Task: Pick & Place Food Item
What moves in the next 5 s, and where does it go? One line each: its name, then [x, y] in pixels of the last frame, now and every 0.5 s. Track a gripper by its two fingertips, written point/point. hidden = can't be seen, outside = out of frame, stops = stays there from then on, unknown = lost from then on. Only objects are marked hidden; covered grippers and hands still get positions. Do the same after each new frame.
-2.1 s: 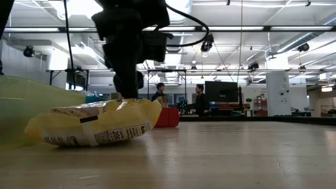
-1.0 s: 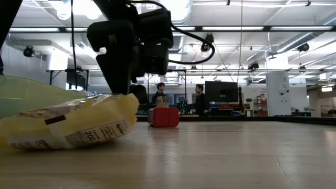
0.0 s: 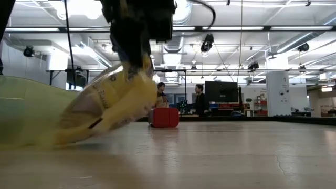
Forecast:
yellow noodle packet: [108, 105] [101, 92] [95, 79] [86, 69] [71, 75] [72, 86] [75, 92] [75, 91] stops
robot's left gripper: [136, 70]/[136, 70] [127, 33]/[127, 33] [109, 39]/[109, 39] [95, 55]/[95, 55] [78, 61]/[78, 61] [74, 78]/[75, 78] [71, 89]/[71, 89] [72, 84]/[81, 85] [90, 69]/[105, 65] [147, 51]/[145, 46] [171, 83]/[157, 87]

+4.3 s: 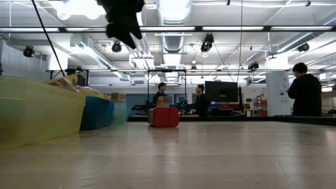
robot's left gripper: [133, 49]/[139, 39] [161, 73]/[149, 73] [181, 79]/[170, 87] [175, 83]/[159, 91] [171, 91]/[148, 102] [172, 98]/[146, 110] [174, 102]/[148, 113] [185, 103]/[160, 113] [184, 112]/[162, 120] [183, 108]/[166, 115] [181, 105]/[167, 110]

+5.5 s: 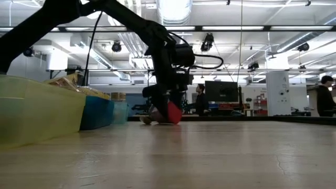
red spice tin: [165, 113] [164, 116] [164, 116] [162, 116] [159, 113] [157, 101] [172, 54] [182, 20] [184, 7] [189, 1] hidden
robot's left gripper: [179, 113]/[167, 118] [178, 114]/[166, 118] [174, 115]/[161, 120] [175, 115]/[160, 122] [174, 116]/[162, 121] [165, 109]/[158, 103] [183, 42]/[179, 15] [182, 36]/[192, 18] [186, 21]/[195, 2] outside outside

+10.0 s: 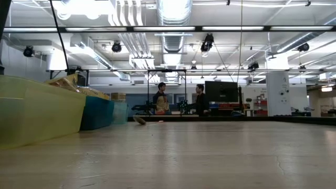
red spice tin: hidden hidden hidden [183, 11] [180, 15] [176, 19] [143, 40] [123, 63] [102, 87] [101, 94] [100, 100]
robot's left gripper: outside outside [179, 14]/outside [173, 24]/outside [177, 26]/[186, 7] [176, 26]/[183, 10] [133, 49]/[142, 41] [99, 76]/[109, 76] [99, 91]/[110, 90] [97, 100]/[108, 99] [92, 107]/[104, 107]
robot's right gripper: outside outside [193, 7]/[202, 17] [184, 12]/[193, 19] [182, 15]/[191, 21] [180, 15]/[194, 24] [193, 20]/[206, 27] [198, 20]/[210, 28] [208, 17]/[217, 26] [212, 16]/[221, 26] [208, 14]/[219, 25]

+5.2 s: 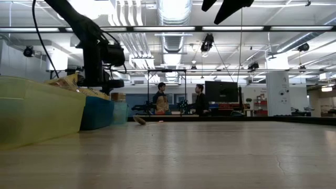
robot's left gripper: [90, 109]/[102, 109] [90, 111]/[104, 111] [90, 112]/[113, 109] [96, 94]/[113, 89] [119, 79]/[131, 73] [131, 85]/[143, 80] [137, 87]/[149, 83] [133, 94]/[146, 91] [144, 108]/[156, 107] [144, 117]/[156, 117] [147, 123]/[154, 123]
robot's right gripper: [205, 12]/[216, 24] [204, 11]/[216, 24] [202, 10]/[215, 23] [202, 10]/[214, 23] [203, 11]/[215, 23] outside/[222, 15] outside/[239, 13] outside/[229, 9] outside outside outside

